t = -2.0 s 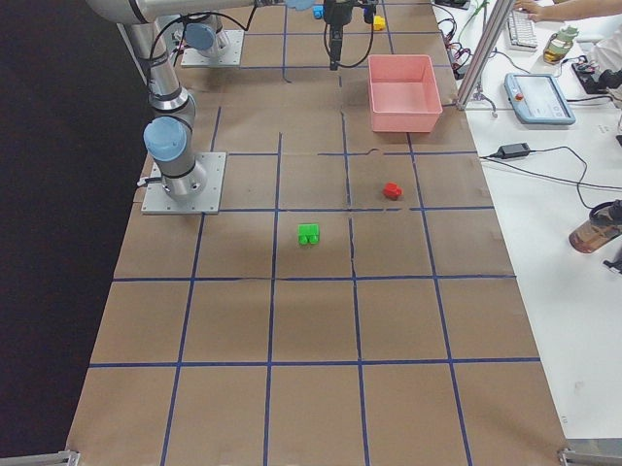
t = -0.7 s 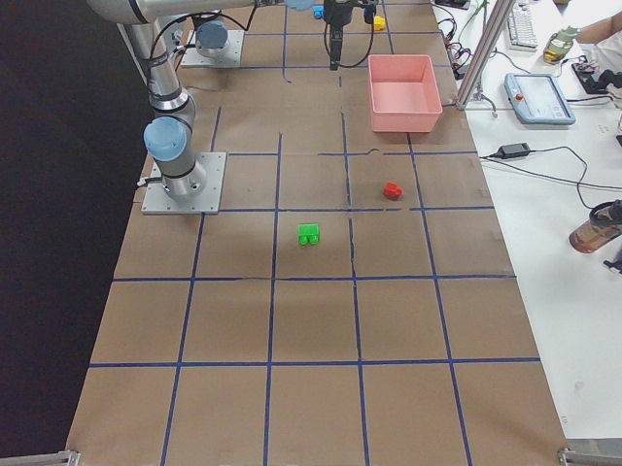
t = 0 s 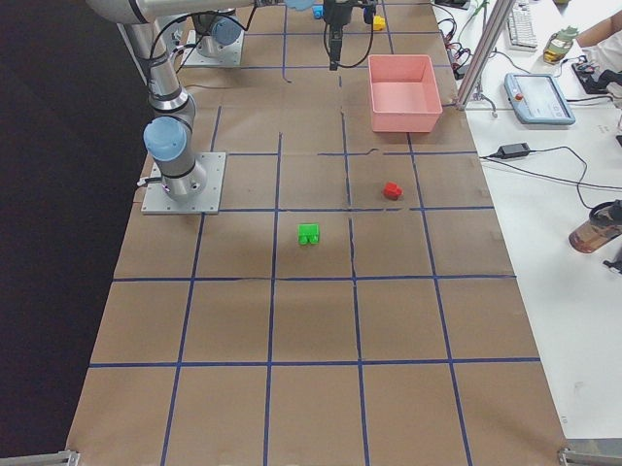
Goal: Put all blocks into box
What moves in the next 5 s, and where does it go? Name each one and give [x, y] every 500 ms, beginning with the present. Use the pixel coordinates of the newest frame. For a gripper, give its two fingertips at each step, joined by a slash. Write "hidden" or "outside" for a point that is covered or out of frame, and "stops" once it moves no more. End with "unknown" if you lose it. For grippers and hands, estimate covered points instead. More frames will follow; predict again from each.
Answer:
blue block: [319, 12] [319, 12] [319, 11] [321, 8] [339, 8] [367, 10] [394, 12] [399, 33] [404, 55] [408, 78] [408, 80]
robot's left gripper: outside/[324, 1] [323, 9]/[322, 19] [323, 14]/[321, 23] [324, 14]/[323, 21] [333, 5]/[332, 11] [361, 0]/[361, 6] [395, 21]/[395, 28] [409, 50]/[409, 58] [402, 49]/[402, 62] [400, 26]/[398, 38] [388, 6]/[379, 16]

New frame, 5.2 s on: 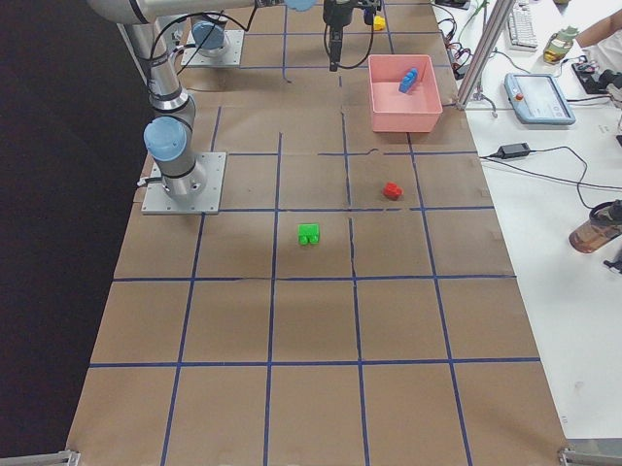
yellow block: [379, 22] [379, 22] [379, 22] [379, 22] [379, 22] [380, 22] [383, 25] [388, 29] [389, 47] [389, 66] [390, 81]
robot's left gripper: [383, 4]/[371, 12] [383, 10]/[366, 16] [381, 18]/[364, 22] [380, 22]/[363, 25] [380, 25]/[364, 28] [379, 26]/[368, 29] [380, 24]/[370, 27] [385, 31]/[377, 36] [391, 48]/[386, 54] [390, 53]/[382, 61] [376, 28]/[367, 39]

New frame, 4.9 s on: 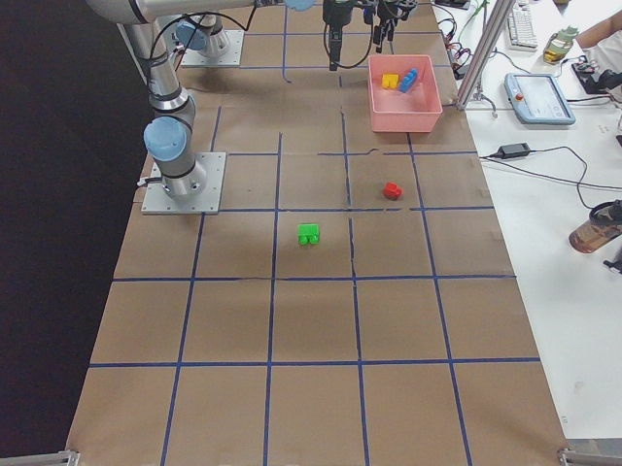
robot's left gripper: [381, 36]/[372, 46] [362, 6]/[356, 18] outside outside stops

